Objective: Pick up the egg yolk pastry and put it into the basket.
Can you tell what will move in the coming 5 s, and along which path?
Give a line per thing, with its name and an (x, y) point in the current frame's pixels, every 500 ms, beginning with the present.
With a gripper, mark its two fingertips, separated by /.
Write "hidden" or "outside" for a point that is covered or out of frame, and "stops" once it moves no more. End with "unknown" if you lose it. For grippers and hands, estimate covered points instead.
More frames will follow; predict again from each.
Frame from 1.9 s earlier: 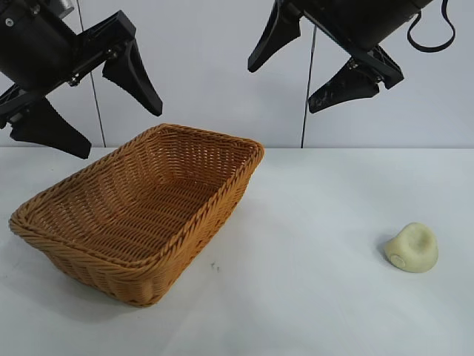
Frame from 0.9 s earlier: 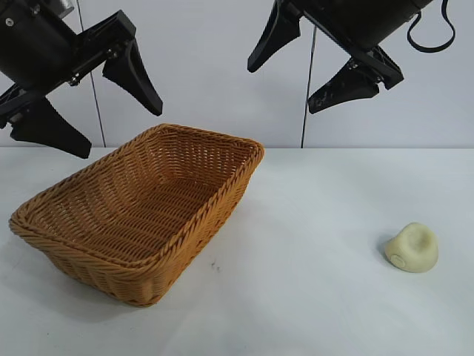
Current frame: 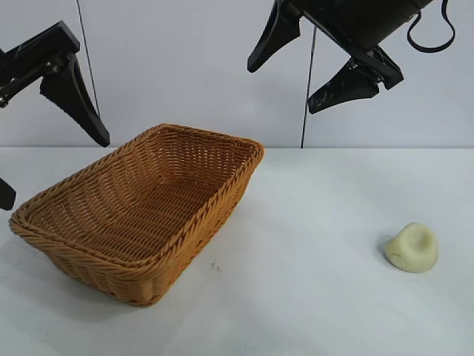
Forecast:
brown wicker basket: (139, 211) (139, 211) (139, 211) (139, 211) (139, 211) (177, 212) (175, 188) (208, 191) (214, 194) (211, 211) (210, 214)
left gripper: (12, 205)/(107, 145) (4, 243)/(95, 168) (25, 260)/(107, 176) (34, 293)/(111, 214) (45, 323)/(117, 249) (82, 281)/(102, 253) (62, 212)/(82, 209) (88, 186)/(111, 193) (96, 186)/(119, 193) (94, 207)/(117, 214) (82, 203)/(139, 193)

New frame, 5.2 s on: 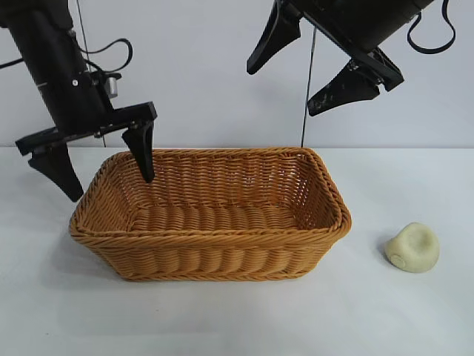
left gripper: (77, 200)/(150, 182) (57, 114)/(126, 107) (21, 99)/(82, 97) (0, 101)/(45, 96) outside outside outside outside outside outside outside
right gripper: (250, 73)/(310, 113) (250, 73)/(310, 113) (250, 73)/(310, 113) (250, 73)/(310, 113) (250, 73)/(310, 113) (250, 73)/(310, 113) (250, 73)/(310, 114) (250, 73)/(310, 114) (271, 93)/(334, 126) (323, 133)/(391, 153) (376, 173)/(448, 179)

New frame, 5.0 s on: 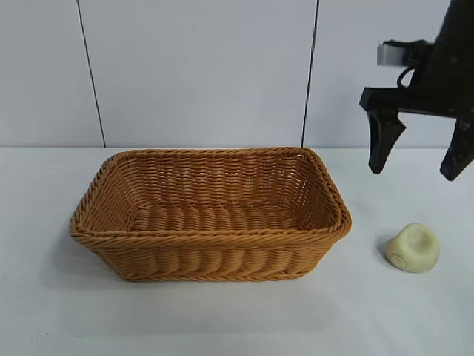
pale yellow egg yolk pastry: (412, 248) (412, 245) (412, 238) (401, 166) (344, 139) (283, 126) (220, 170) (219, 214) (218, 219) stops
right gripper: (376, 173)/(448, 179) (380, 219)/(440, 218) (393, 235)/(429, 226) (386, 173)/(415, 158) (328, 147)/(357, 131) (268, 135)/(296, 117) (205, 178)/(233, 163) (199, 221)/(234, 206) (178, 183)/(248, 171) (213, 119)/(280, 111) (296, 106)/(360, 102)

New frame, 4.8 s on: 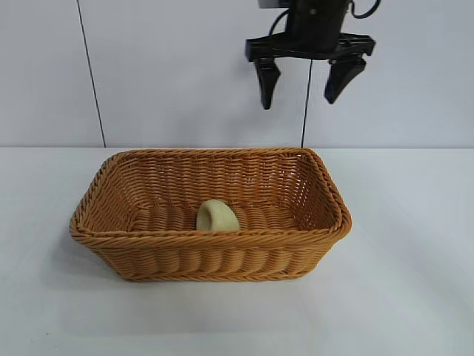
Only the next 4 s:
right gripper: (267, 109)/(330, 103) (341, 102)/(407, 100) (362, 104)/(429, 104) outside outside outside outside outside outside

